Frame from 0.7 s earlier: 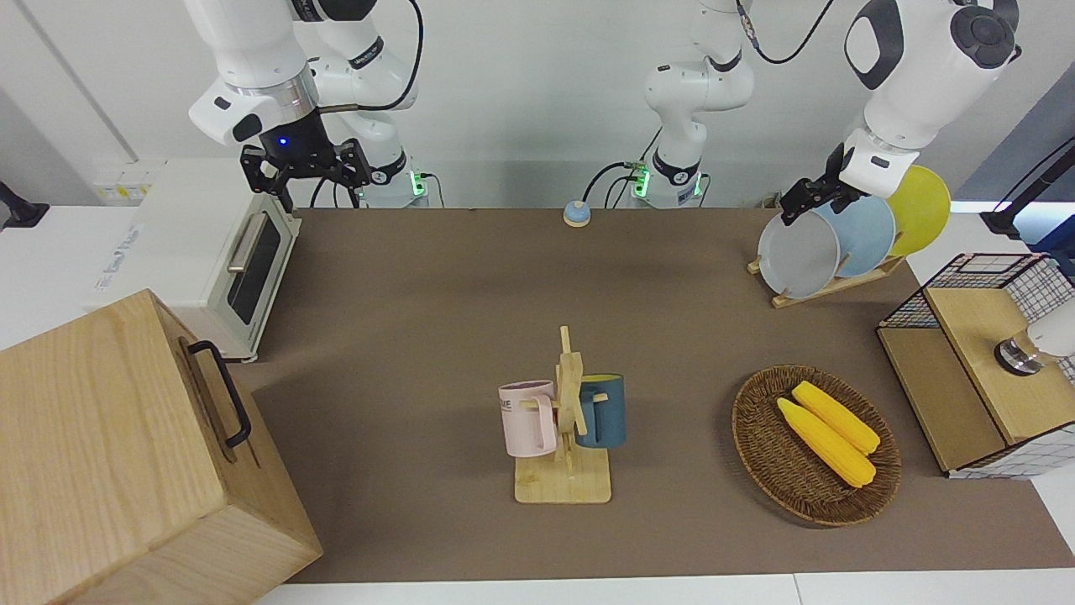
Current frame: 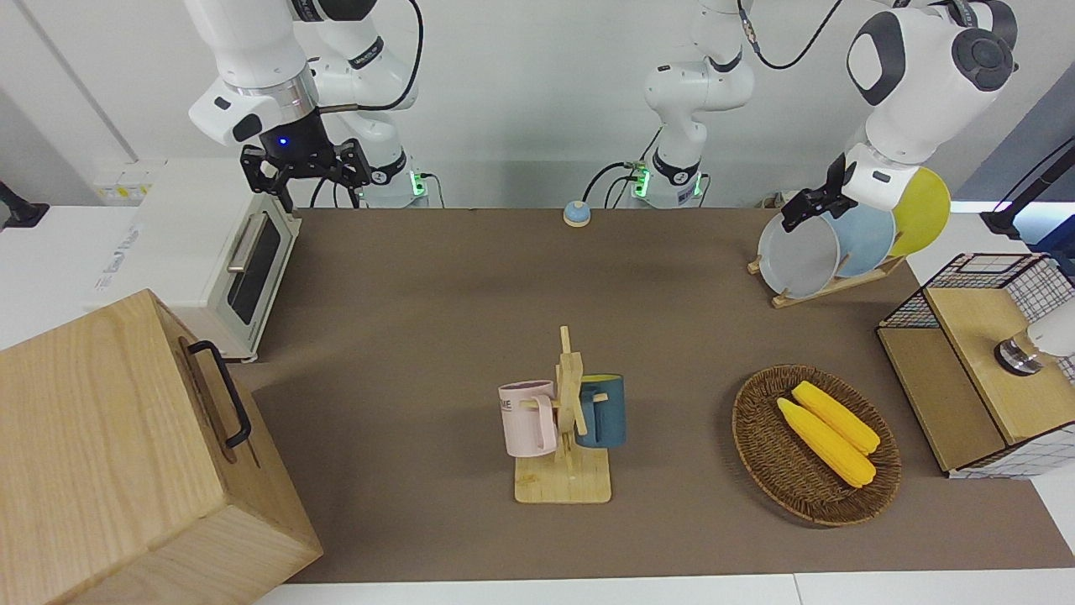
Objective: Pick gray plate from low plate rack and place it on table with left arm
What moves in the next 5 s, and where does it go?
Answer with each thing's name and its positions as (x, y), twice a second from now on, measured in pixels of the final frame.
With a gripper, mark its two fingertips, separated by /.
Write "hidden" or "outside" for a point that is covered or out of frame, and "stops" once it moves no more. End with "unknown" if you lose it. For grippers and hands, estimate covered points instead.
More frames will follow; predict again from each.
gray plate: (798, 254) (798, 254) (798, 254) (798, 254) (798, 254) (798, 253) (799, 252) (798, 249) (783, 242) (765, 241) (735, 260)
right gripper: (788, 230)/(830, 217) (793, 234)/(823, 221) (799, 238)/(817, 226) (800, 243)/(810, 234) (793, 245)/(803, 238) (796, 243)/(804, 237) (807, 238)/(812, 233) (808, 235)/(813, 230) (806, 227)/(811, 222) (798, 224)/(803, 219) (766, 242)/(771, 237)

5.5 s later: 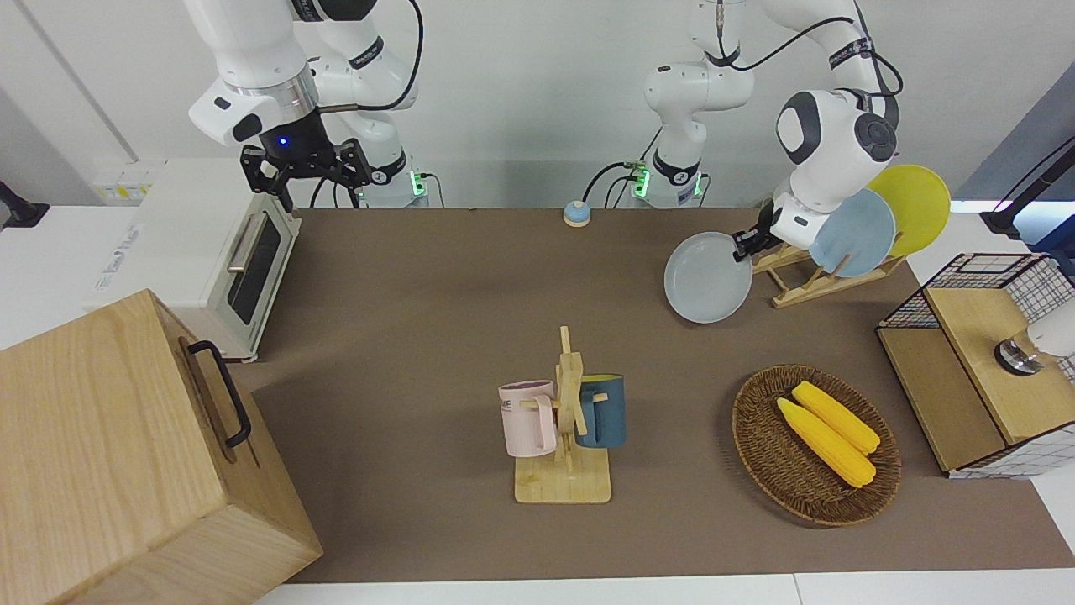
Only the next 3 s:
gray plate: (707, 277) (687, 289) stops
right gripper: (736, 259)/(741, 254) (716, 264)/(727, 260) (727, 257)/(748, 251) (753, 243)/(786, 235) (776, 226)/(820, 216) (791, 198)/(841, 192) (793, 197)/(844, 191)

